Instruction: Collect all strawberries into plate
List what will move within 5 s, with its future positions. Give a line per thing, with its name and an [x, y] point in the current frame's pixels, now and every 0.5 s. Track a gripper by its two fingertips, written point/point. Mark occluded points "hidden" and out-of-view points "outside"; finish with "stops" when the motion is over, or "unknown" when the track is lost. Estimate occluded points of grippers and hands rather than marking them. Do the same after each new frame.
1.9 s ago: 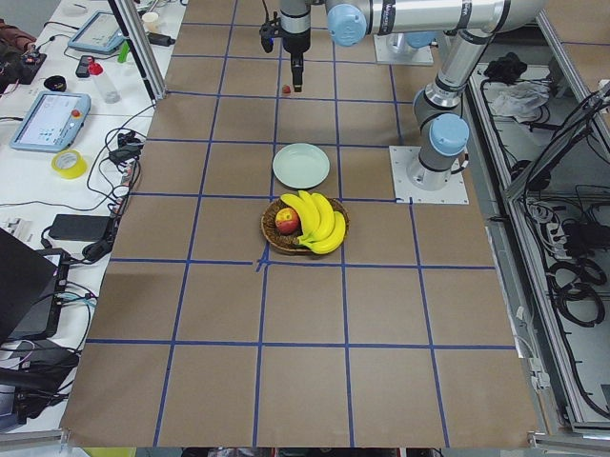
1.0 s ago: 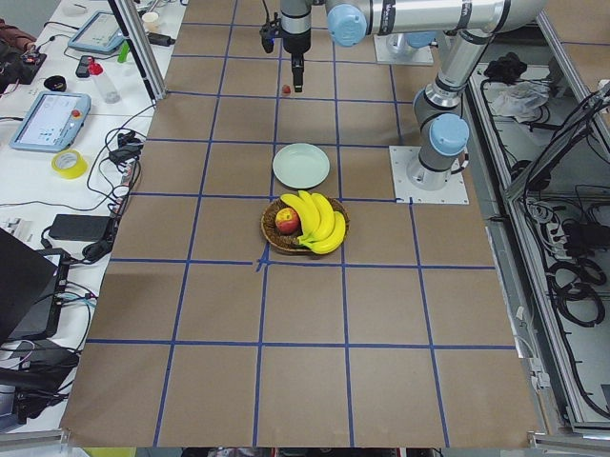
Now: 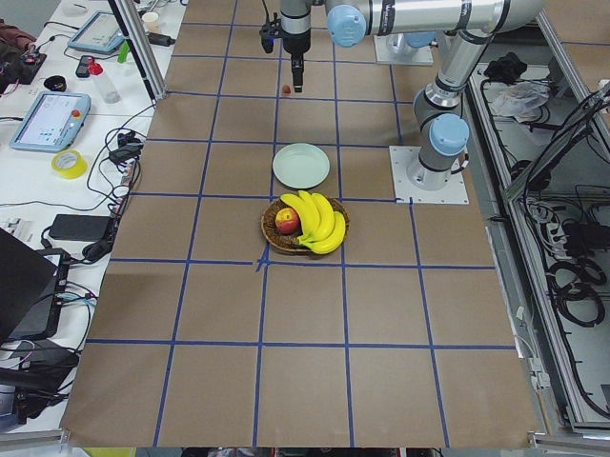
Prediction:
robot's right gripper: outside outside outside [275, 13]/[276, 1] [270, 56]/[271, 44] [280, 88]/[279, 76] [285, 98]/[283, 87] [285, 99]/[284, 92] [282, 95]/[282, 91] [285, 106]/[286, 102] [289, 123]/[290, 119]

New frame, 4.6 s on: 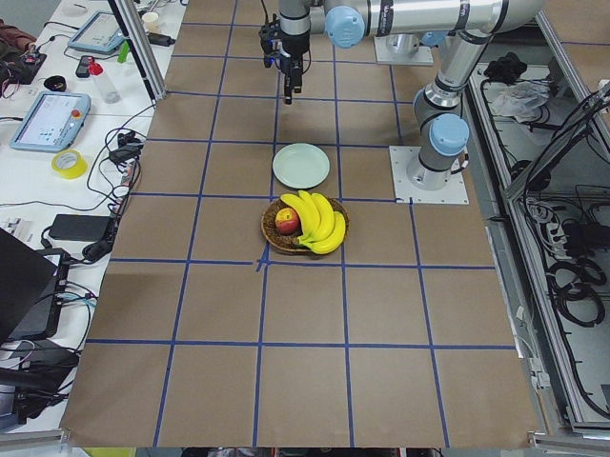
robot's right gripper: [286, 108]/[287, 105] [290, 124]/[291, 120] [289, 123]/[290, 114] [282, 99]/[281, 86] [285, 81]/[284, 69] [296, 88]/[295, 79] [296, 88]/[295, 84] [291, 88]/[291, 84] [296, 106]/[298, 103] [300, 117]/[302, 114] [295, 110]/[299, 101]

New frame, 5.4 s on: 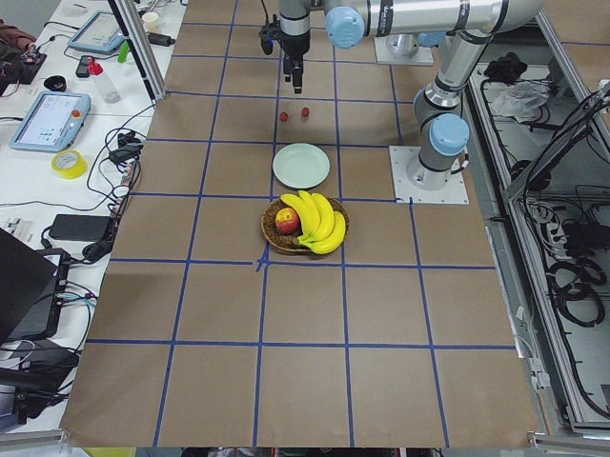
robot's right gripper: [285, 84]/[288, 72] [291, 55]/[291, 43] [298, 49]/[297, 37] [301, 54]/[299, 43] [300, 55]/[298, 48] [295, 50]/[294, 45] [289, 54]/[289, 49] [291, 82]/[292, 77] [292, 106]/[293, 102] [293, 111]/[295, 106] [288, 103]/[292, 93]

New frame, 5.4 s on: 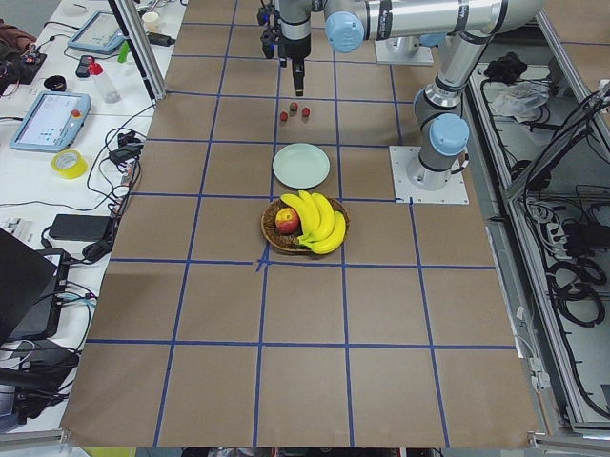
robot's left gripper: [300, 97]/[299, 77] [296, 101]/[295, 81] [283, 117]/[283, 97] [271, 120]/[271, 100] [272, 116]/[273, 98] [279, 123]/[279, 105] [282, 127]/[282, 110] [284, 129]/[285, 113] [285, 127]/[285, 118] [284, 123]/[284, 117] [274, 121]/[273, 115]
robot's right gripper: [282, 71]/[287, 60] [287, 13]/[290, 0] outside outside stops

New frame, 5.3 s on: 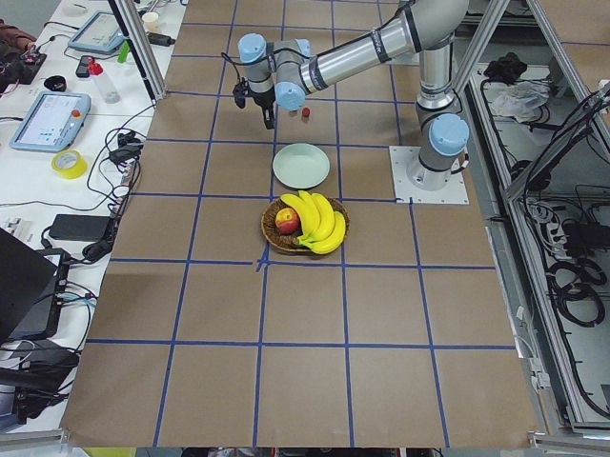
robot's left gripper: [272, 130]/[272, 123] [287, 160]/[286, 153] [300, 171]/[299, 164] [289, 168]/[287, 149] [277, 129]/[277, 110] [280, 110]/[281, 91] [287, 114]/[288, 96] [289, 117]/[290, 100] [291, 116]/[292, 103] [291, 113]/[292, 106] [281, 106]/[281, 99]

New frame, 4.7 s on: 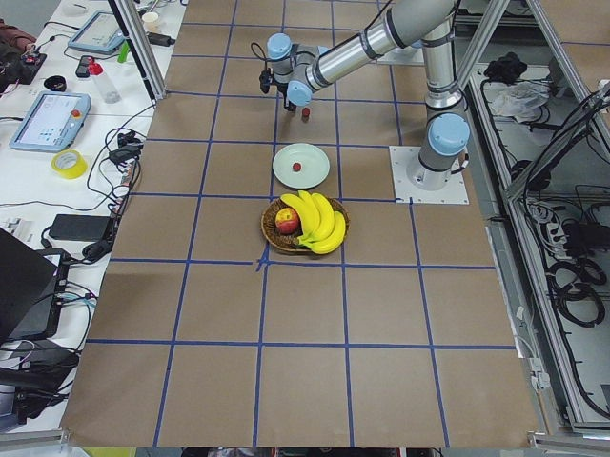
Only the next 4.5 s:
red strawberry with green top: hidden hidden [269, 121] [283, 140] [296, 156] [301, 156] [307, 155] stops
robot's left gripper: [290, 111]/[290, 105] [273, 104]/[272, 97] [266, 130]/[267, 123] [287, 155]/[289, 148] [291, 160]/[293, 149] [283, 144]/[285, 124] [290, 117]/[289, 98] [298, 116]/[296, 97] [302, 118]/[301, 100] [306, 120]/[304, 103]

